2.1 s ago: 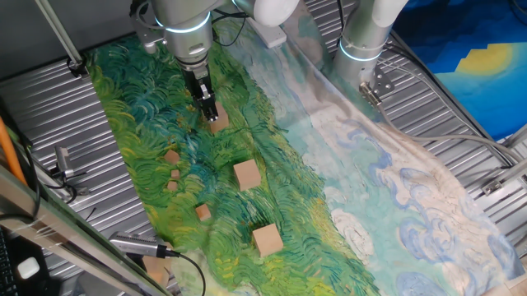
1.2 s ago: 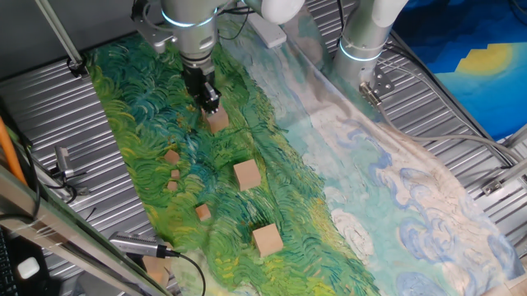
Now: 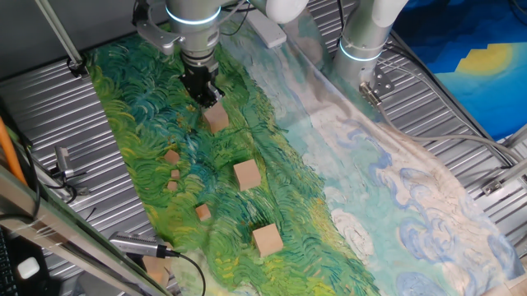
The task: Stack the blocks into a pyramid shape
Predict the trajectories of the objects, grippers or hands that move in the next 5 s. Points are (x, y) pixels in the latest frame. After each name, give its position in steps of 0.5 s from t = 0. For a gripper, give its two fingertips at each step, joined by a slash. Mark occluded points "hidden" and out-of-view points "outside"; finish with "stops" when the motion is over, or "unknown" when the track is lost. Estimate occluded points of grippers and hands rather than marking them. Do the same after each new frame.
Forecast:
gripper: (204, 110)/(204, 110) (192, 112)/(192, 112) (175, 124)/(175, 124) (175, 143)/(175, 143) (190, 150)/(190, 150) (202, 156)/(202, 156) (208, 156)/(208, 156) stops

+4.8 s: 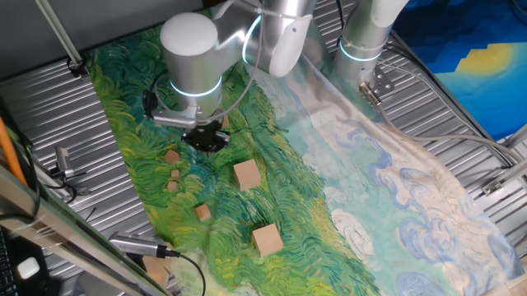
gripper: (209, 155)/(209, 155) (209, 155)/(209, 155) (210, 155)/(210, 155) (233, 166)/(233, 166) (244, 174)/(240, 175) (255, 172)/(234, 175) (264, 170)/(229, 176) (264, 172)/(230, 179) (266, 173)/(232, 179) (263, 176)/(234, 179) (258, 176)/(236, 178)

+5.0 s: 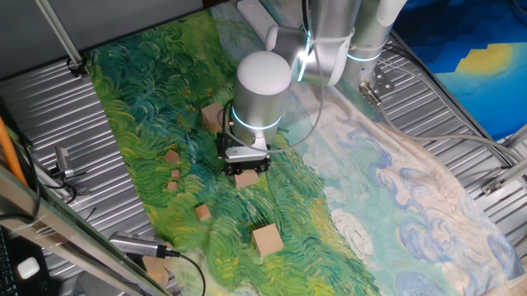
large wooden cube: (245, 173) (240, 163) (233, 150) (232, 140) (232, 135) (232, 133) (231, 131) stops
gripper: (257, 175)/(236, 178) (251, 162)/(229, 166) (243, 146)/(222, 152) (240, 137)/(221, 143) (243, 131)/(224, 138) (242, 128)/(223, 135) (241, 127)/(222, 134) stops

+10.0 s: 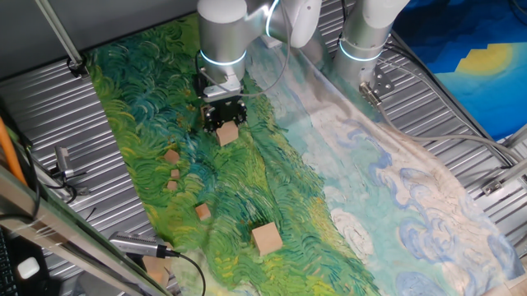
gripper: (236, 130)/(217, 136) (237, 128)/(215, 135) (241, 123)/(210, 132) (249, 126)/(216, 131) (247, 145)/(228, 147) (241, 153)/(239, 154) stops

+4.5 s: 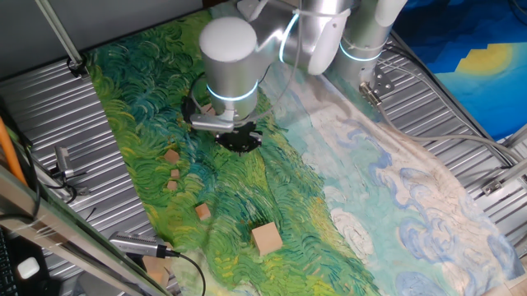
gripper: (241, 154)/(241, 154) (242, 155)/(242, 155) (244, 165)/(244, 165) (254, 193)/(254, 193) (265, 213)/(265, 213) (274, 223)/(274, 223) (275, 223)/(275, 223) (278, 227)/(278, 227) stops

